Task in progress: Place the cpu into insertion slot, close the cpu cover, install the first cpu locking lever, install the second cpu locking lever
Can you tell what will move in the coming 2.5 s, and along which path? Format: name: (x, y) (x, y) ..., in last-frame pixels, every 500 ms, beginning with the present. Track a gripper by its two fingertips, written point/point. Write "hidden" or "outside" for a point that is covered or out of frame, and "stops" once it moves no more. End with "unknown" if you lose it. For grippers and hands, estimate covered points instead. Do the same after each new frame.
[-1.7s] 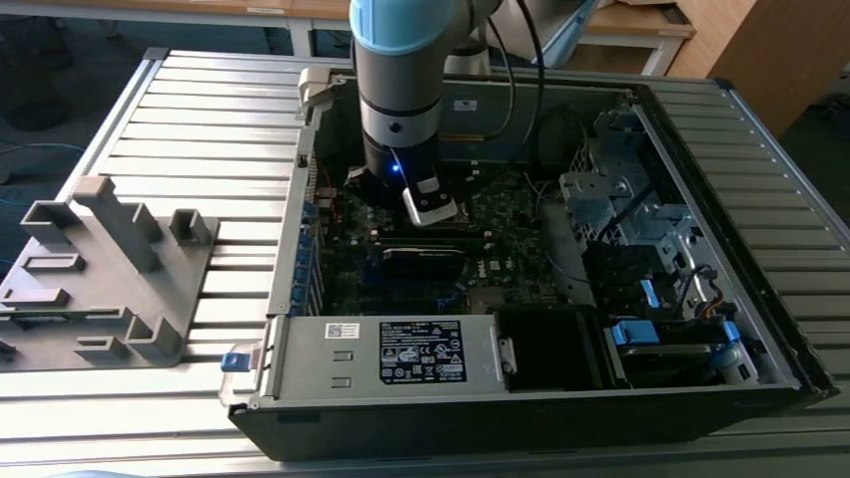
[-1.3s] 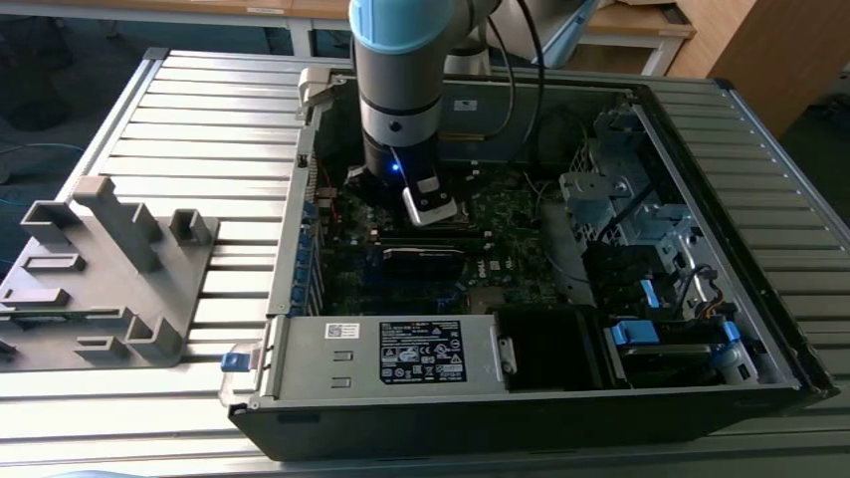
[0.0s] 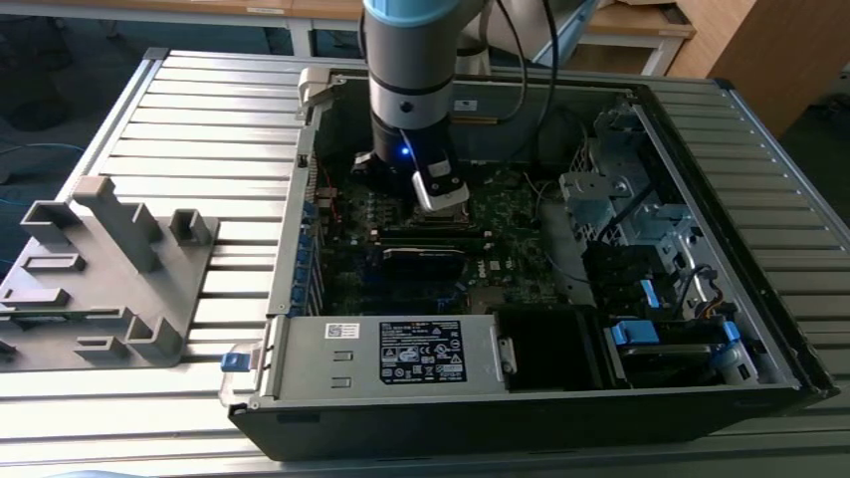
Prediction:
gripper: (412, 214)/(412, 214) (424, 214)/(424, 214) (435, 214)/(435, 214) (438, 210)/(438, 210) (440, 203)/(440, 203) (443, 200)/(443, 200)

